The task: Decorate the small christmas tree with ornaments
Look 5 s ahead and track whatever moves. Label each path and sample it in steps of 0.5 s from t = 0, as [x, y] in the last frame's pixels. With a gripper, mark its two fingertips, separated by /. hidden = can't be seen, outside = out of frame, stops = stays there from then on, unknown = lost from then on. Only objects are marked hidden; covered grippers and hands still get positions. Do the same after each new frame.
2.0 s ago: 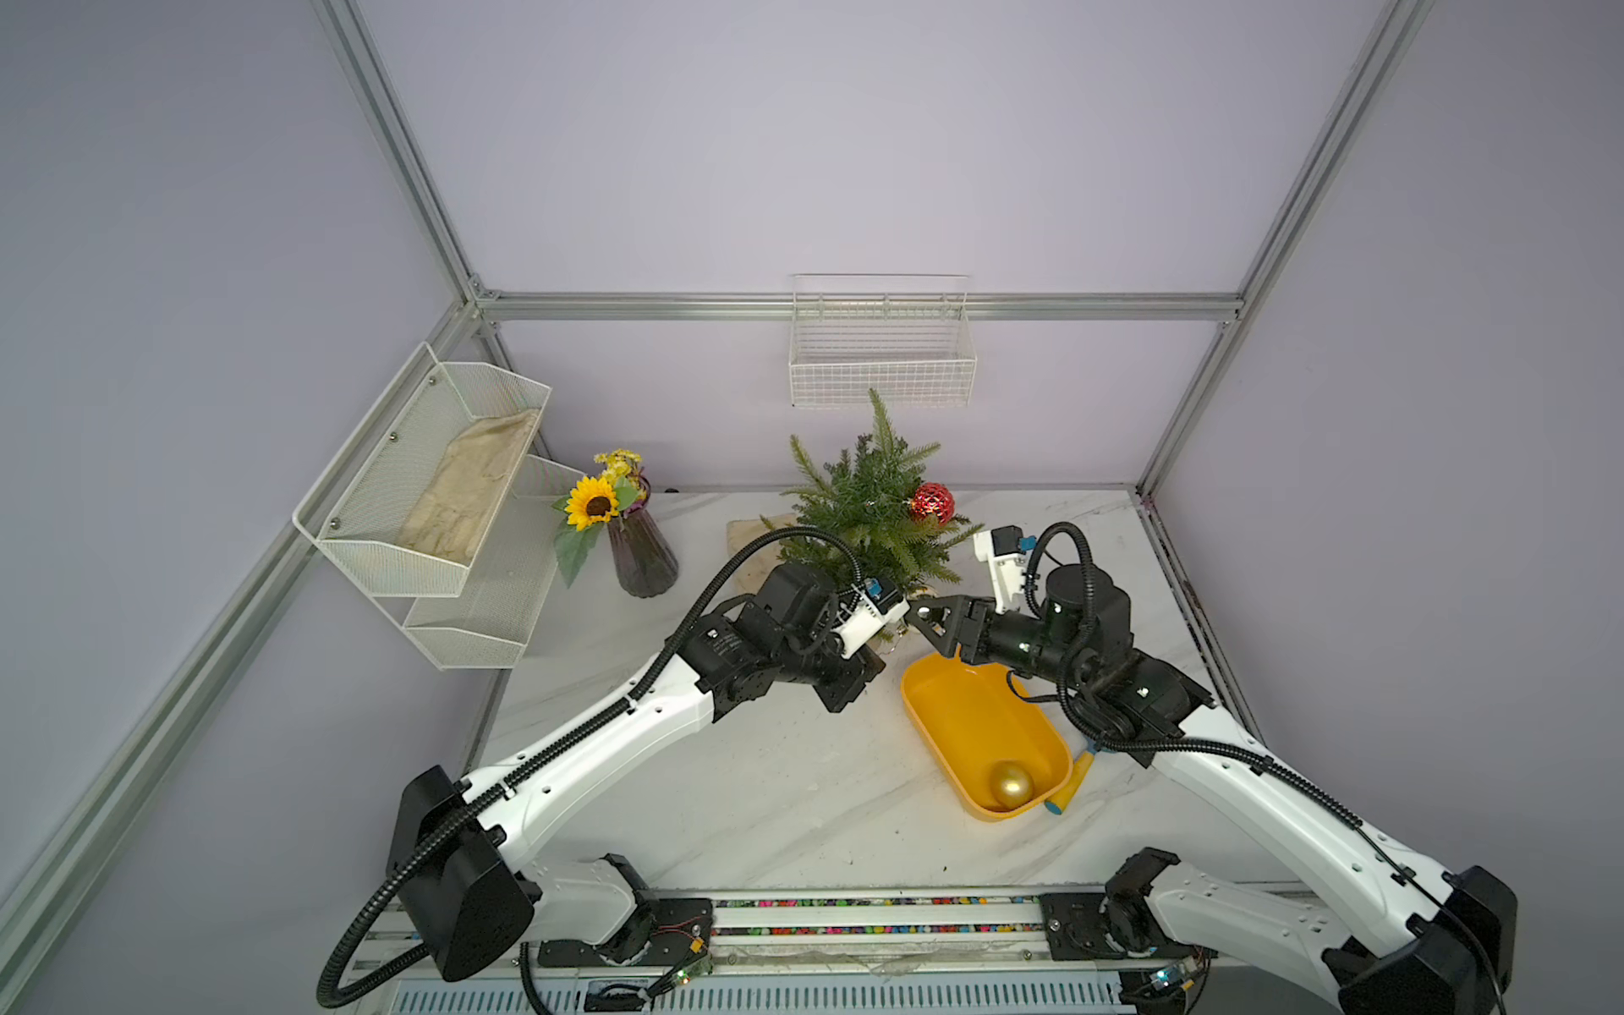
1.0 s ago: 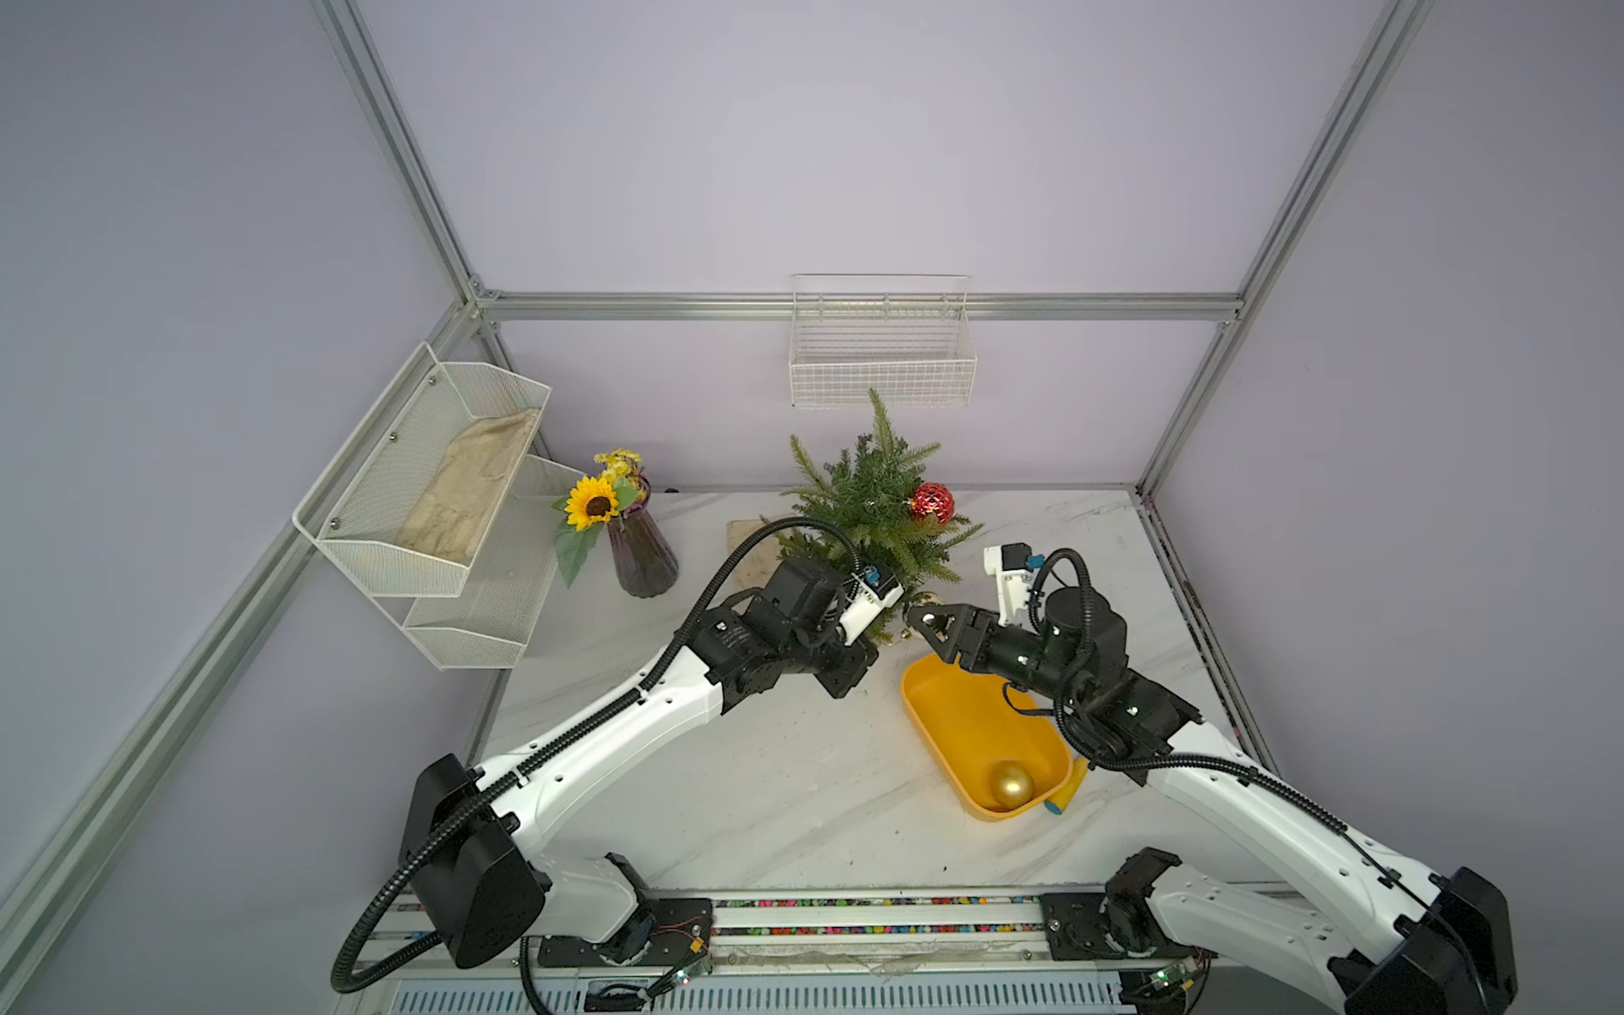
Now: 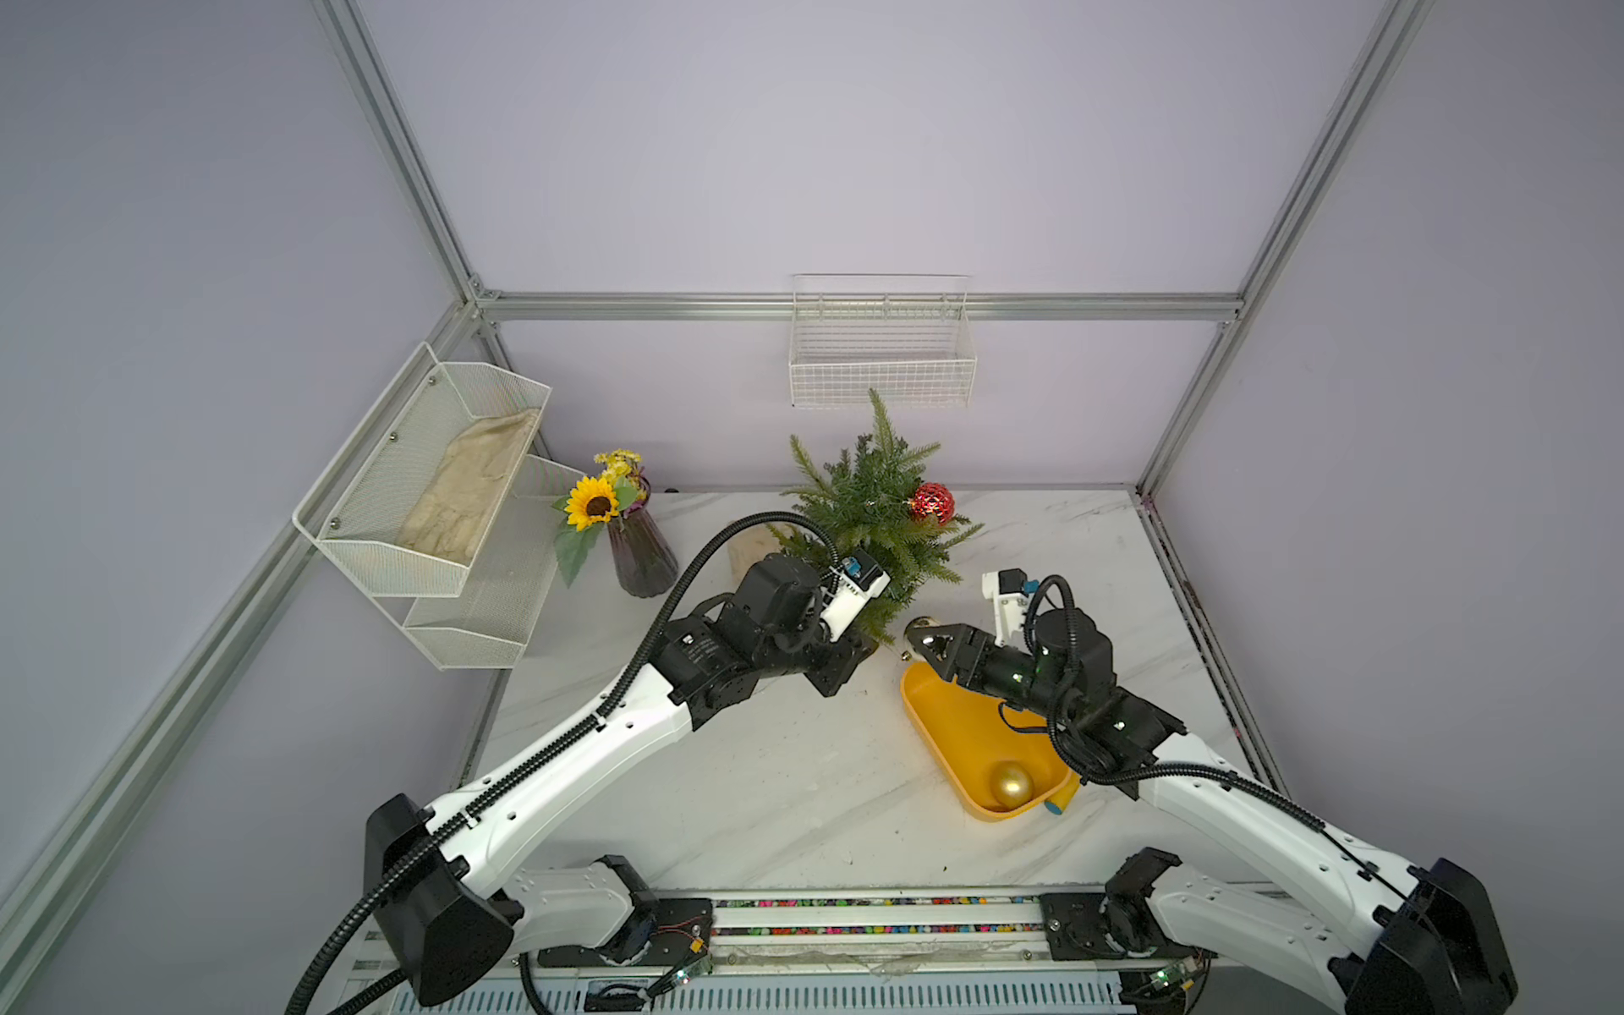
small shiny gold ball ornament: [921, 634] [921, 648] [837, 673] [871, 666] [897, 664] [874, 680] [869, 671] [885, 665] [870, 684] [874, 675] [883, 661]
large matte gold ball ornament: [1010, 784] [1010, 784] [1010, 784] [1010, 784] [1010, 784] [1004, 778] [986, 752] [974, 722] stops
robot's left gripper: [860, 631]/[876, 648] [842, 631]/[864, 652] [819, 620]/[844, 640] [775, 628]/[807, 651] [748, 636]/[783, 662] [731, 634]/[769, 660] [732, 633]/[771, 660] [744, 639]/[780, 667] stops
robot's right gripper: [911, 635]/[929, 643] [911, 643]/[933, 654] [926, 658]/[955, 670] [974, 717]/[1021, 729] [985, 771]/[1039, 781] [977, 785]/[1023, 791] [958, 751]/[1000, 757] [946, 715]/[996, 720] [957, 707]/[1003, 708] [959, 714]/[1006, 713] [954, 730]/[1000, 730]

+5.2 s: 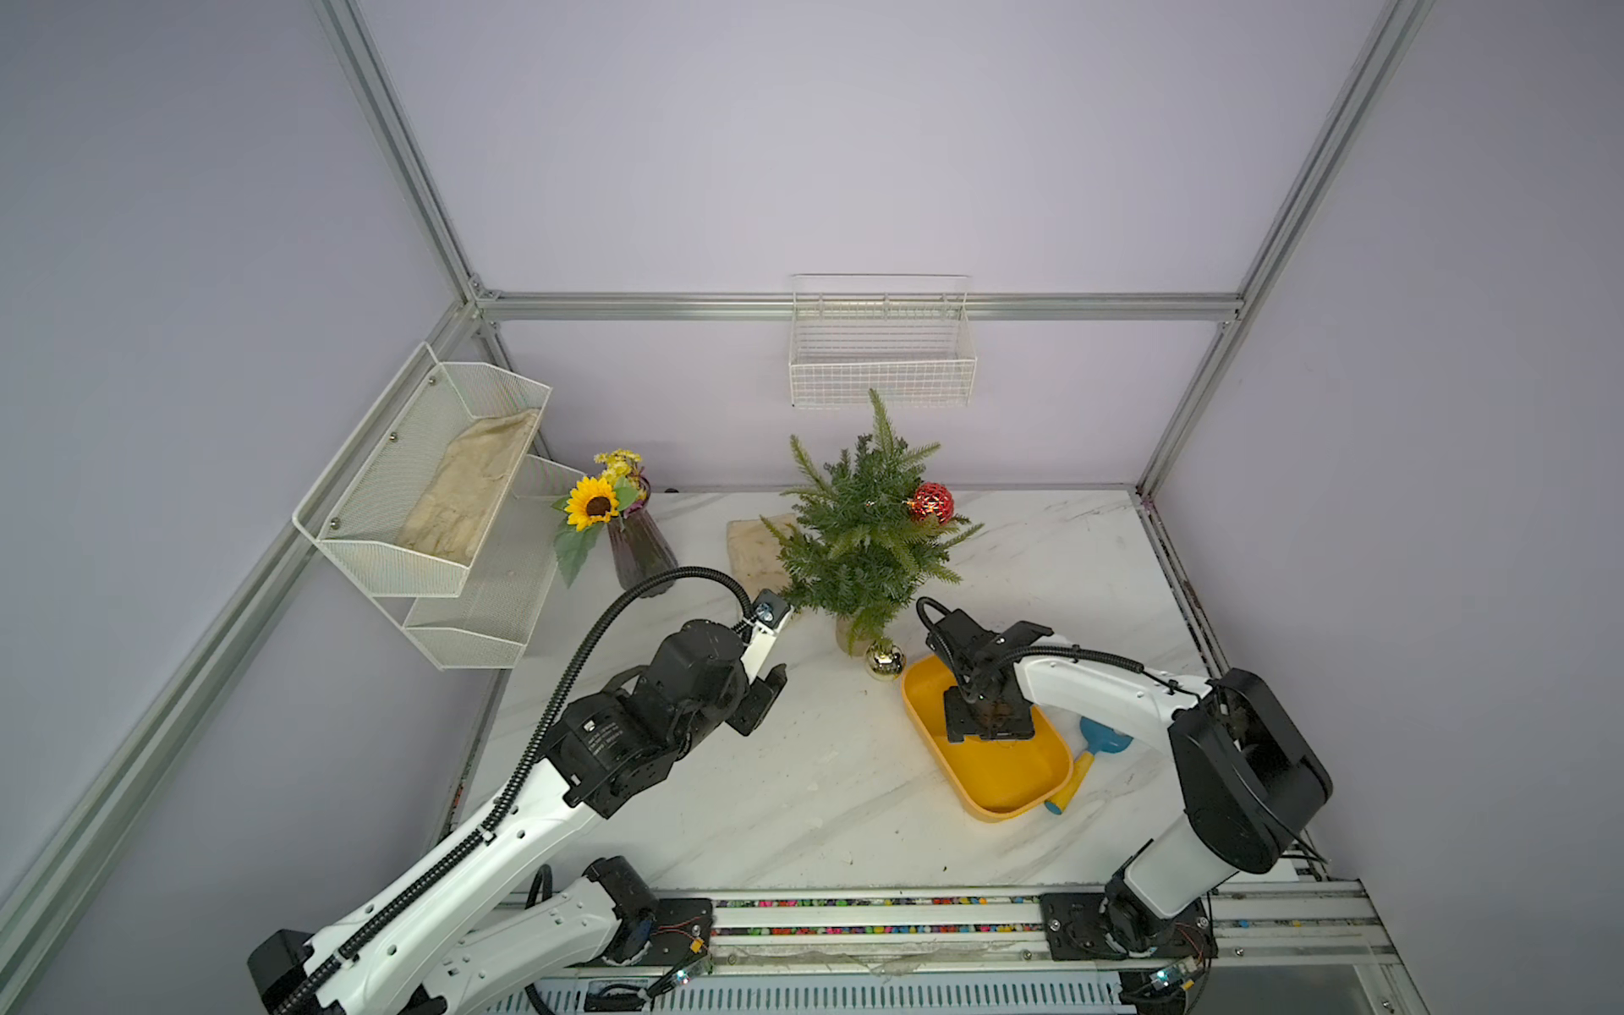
large matte gold ball ornament: [984, 726] [987, 721] [989, 713] [991, 676] [980, 607] [928, 540] [870, 503] [848, 488] [844, 487] [846, 496] [857, 503]
robot's left gripper: [747, 640]/[782, 668] [747, 640]/[783, 668] [747, 640]/[783, 668] [756, 636]/[791, 664] [744, 623]/[783, 645] [694, 607]/[736, 618] stops
robot's right gripper: [960, 730]/[1007, 730] [969, 721]/[1014, 718] [970, 716]/[1010, 713] [971, 677]/[1013, 679] [959, 603]/[999, 607] [901, 543]/[931, 543] [837, 511]/[862, 508] [814, 496]/[840, 494] [814, 490]/[842, 488] [814, 507]/[843, 505] [830, 506]/[858, 504]

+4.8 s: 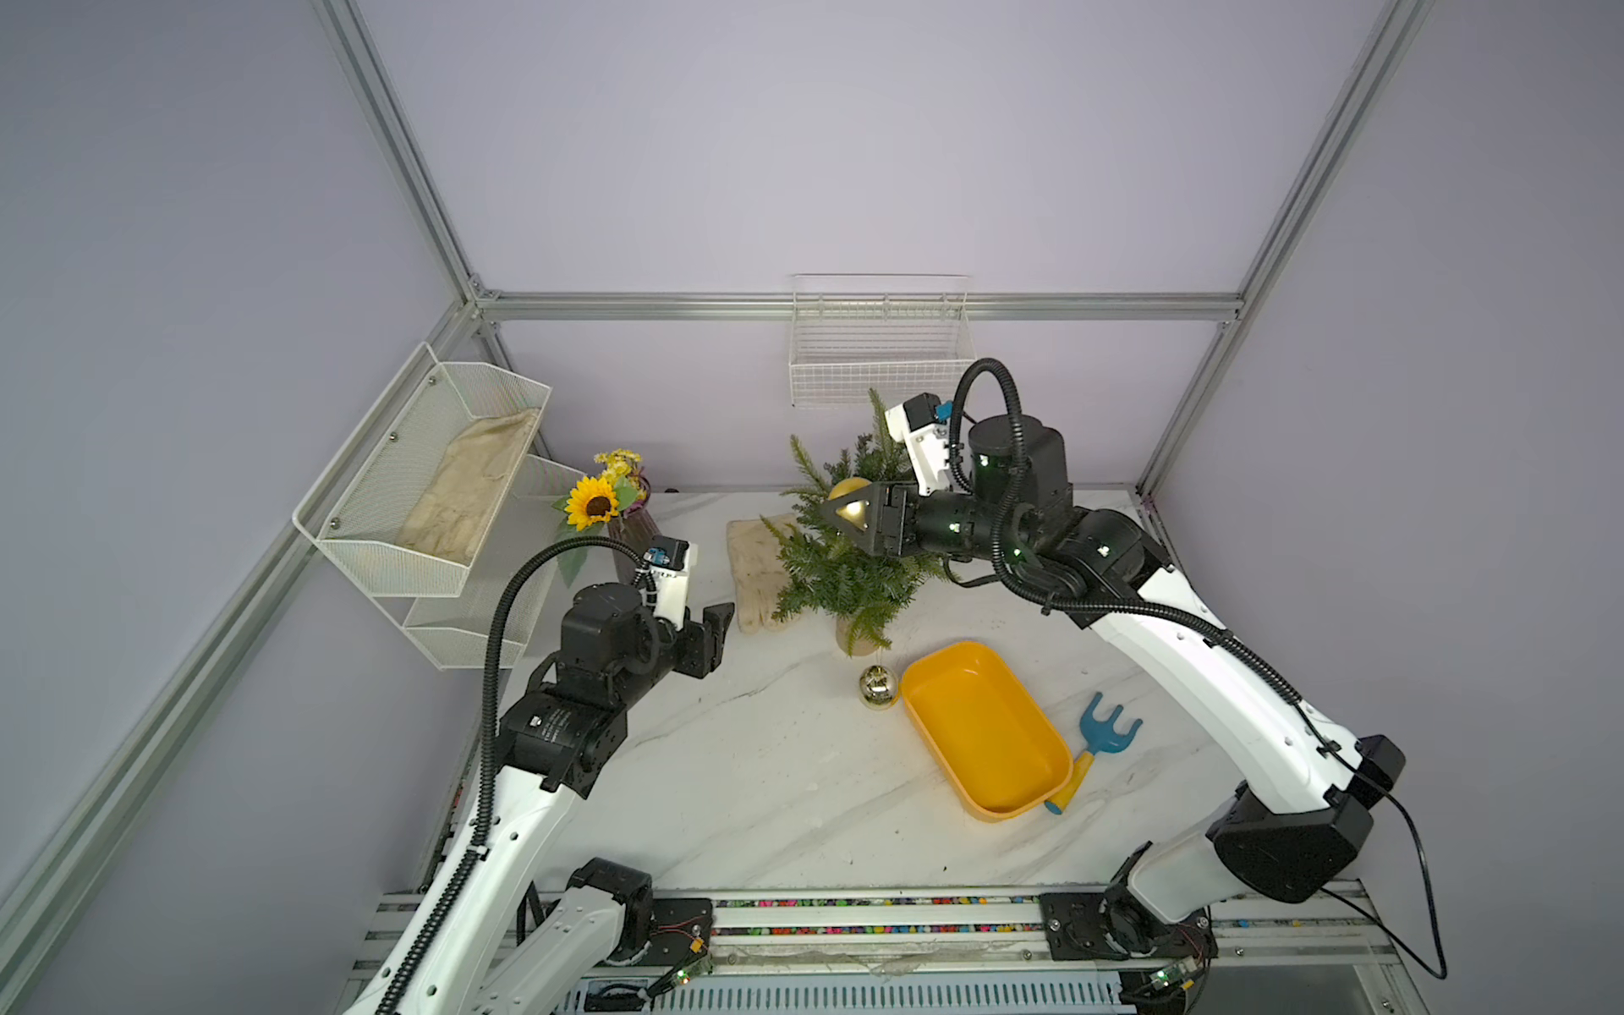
large matte gold ball ornament: [853, 502] [863, 505] [875, 507] [878, 519] [887, 520] [886, 534] [896, 531] [860, 567] [872, 589] stops
robot's left gripper: [689, 595]/[732, 607] [689, 595]/[732, 607] [689, 595]/[732, 607] [689, 595]/[732, 607] [689, 595]/[732, 606] [689, 595]/[732, 607] [689, 595]/[732, 607] [690, 595]/[733, 607] [685, 592]/[732, 602] [647, 607]/[716, 601] [633, 629]/[697, 629]
robot's right gripper: [823, 511]/[851, 509] [832, 512]/[860, 509] [844, 513]/[873, 510] [849, 526]/[878, 523] [859, 524]/[890, 522] [855, 540]/[885, 539] [868, 533]/[900, 533] [865, 533]/[902, 533] [891, 511]/[938, 514] [1034, 467]/[1101, 490] [1029, 582]/[1089, 599]

